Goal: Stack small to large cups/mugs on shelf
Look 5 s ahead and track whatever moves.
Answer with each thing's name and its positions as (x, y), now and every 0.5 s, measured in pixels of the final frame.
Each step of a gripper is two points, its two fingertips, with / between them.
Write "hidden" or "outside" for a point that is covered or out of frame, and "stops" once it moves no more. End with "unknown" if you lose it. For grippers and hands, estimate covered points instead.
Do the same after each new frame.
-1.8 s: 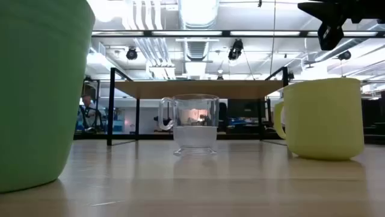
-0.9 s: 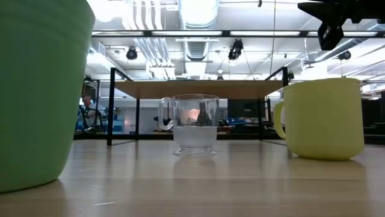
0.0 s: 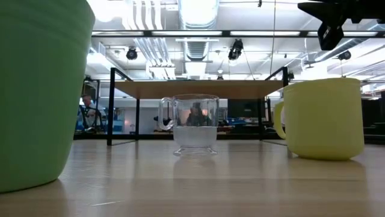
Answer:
robot's right gripper: outside/(298, 4) outside/(298, 4) outside/(298, 5) outside outside outside outside (248, 50)/(244, 54) (226, 36)/(217, 41) (212, 72)/(204, 74) (207, 92)/(200, 93)

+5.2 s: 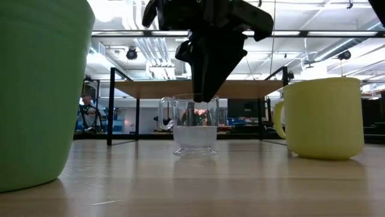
clear glass mug: (193, 124) (193, 124) (203, 88) (213, 52) (227, 45) (241, 58) (249, 65) stops
robot's right gripper: (207, 99)/(199, 99) (206, 104)/(201, 104) (208, 88)/(208, 88) (212, 29)/(212, 29) (223, 24)/(223, 24) (236, 48)/(236, 48) (247, 54)/(247, 54) (247, 59)/(248, 59) (236, 34)/(237, 36) outside/(230, 0) outside

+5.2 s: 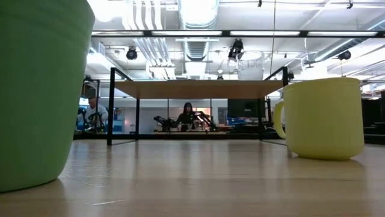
yellow mug: (322, 119) (322, 119) (322, 119) (322, 119) (322, 118) (321, 118) (284, 70) (206, 2) (200, 1) (195, 0) (195, 3)
robot's right gripper: outside (291, 20)/(288, 26) (313, 61)/(310, 63) (306, 73)/(303, 76) (309, 92)/(306, 93) (312, 106)/(311, 106) (280, 66)/(280, 66) outside outside outside outside

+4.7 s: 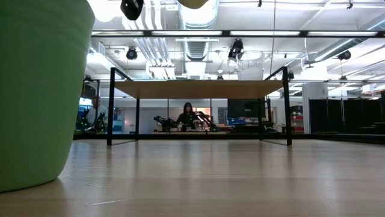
yellow mug: (194, 0) (195, 5) (191, 22) (193, 45) (200, 59) (204, 65) stops
robot's right gripper: outside outside (197, 13)/(197, 13) (202, 43)/(202, 43) (205, 51)/(205, 51) (209, 58)/(209, 58) (209, 58)/(209, 58) (204, 56)/(205, 56) (197, 42)/(198, 43) outside outside

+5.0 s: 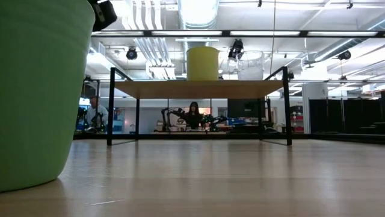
tall green cup: (33, 89) (33, 89) (33, 89) (33, 89) (39, 85) (66, 65) (94, 45) (124, 28) (154, 26) (152, 40) (149, 53)
robot's left gripper: outside outside outside outside (78, 2)/outside (70, 13)/outside outside (137, 4)/(137, 4) (153, 12)/(153, 12) (149, 34)/(149, 34) (147, 44)/(147, 44)

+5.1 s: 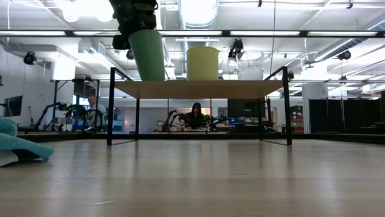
robot's left gripper: (147, 44)/(147, 44) (149, 45)/(150, 43) (154, 42)/(155, 41) (157, 36)/(158, 34) (156, 7)/(157, 5) outside outside outside outside outside outside

